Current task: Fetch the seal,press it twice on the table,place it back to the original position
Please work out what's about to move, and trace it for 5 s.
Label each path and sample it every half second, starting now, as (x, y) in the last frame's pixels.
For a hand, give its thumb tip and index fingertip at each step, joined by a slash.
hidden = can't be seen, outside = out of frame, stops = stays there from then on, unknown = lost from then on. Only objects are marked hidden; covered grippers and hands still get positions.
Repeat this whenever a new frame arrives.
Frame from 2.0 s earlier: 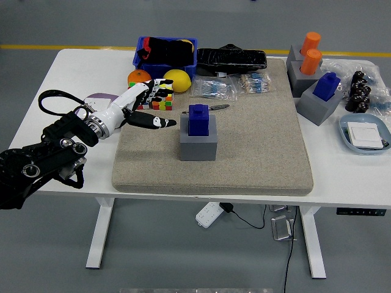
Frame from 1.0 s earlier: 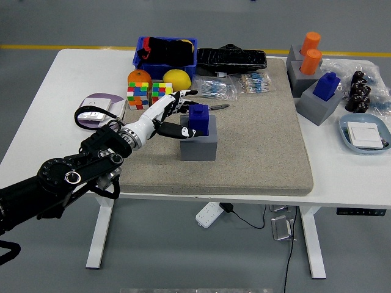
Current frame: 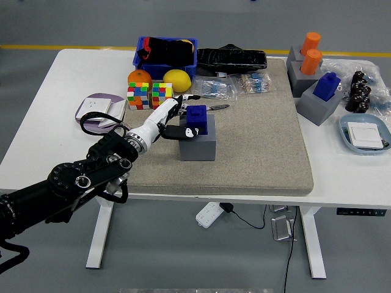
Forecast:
blue square seal: (197, 120) (202, 118) (194, 104) (151, 93) (140, 117) (139, 131) (139, 129) (147, 99) (189, 103) (203, 116) (205, 118)
left robot hand: (203, 130)/(200, 97) (209, 125)/(205, 95) (201, 112)/(199, 84) (158, 99)/(143, 72) (147, 122)/(137, 99) (146, 135)/(136, 113) (147, 133)/(136, 111) (153, 104)/(144, 79) (195, 112)/(191, 83) (209, 125)/(208, 96) (211, 126)/(210, 98)

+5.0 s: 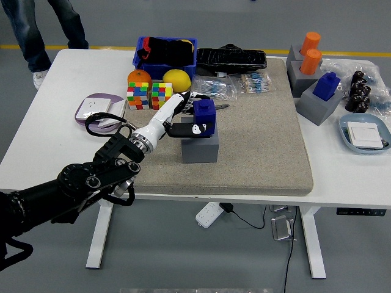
blue square seal: (205, 118) (200, 120) (200, 121) (200, 118) (200, 120) stops
left robot hand: (211, 126)/(210, 98) (207, 128)/(205, 102) (208, 129)/(206, 103) (207, 126)/(206, 98) (208, 129)/(207, 101) (208, 129)/(208, 101) (206, 130)/(208, 102) (206, 132)/(207, 104) (206, 133)/(207, 104) (205, 135)/(207, 102) (205, 128)/(206, 93)

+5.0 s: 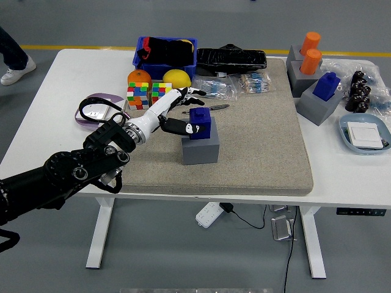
left robot hand: (205, 128)/(206, 93) (211, 121)/(207, 88) (168, 65)/(161, 55) (130, 57)/(120, 48) (107, 59)/(95, 52) (97, 56)/(84, 48) (91, 51)/(79, 45) (86, 51)/(74, 44) (86, 54)/(74, 47) (86, 52)/(73, 44) (89, 55)/(73, 41)

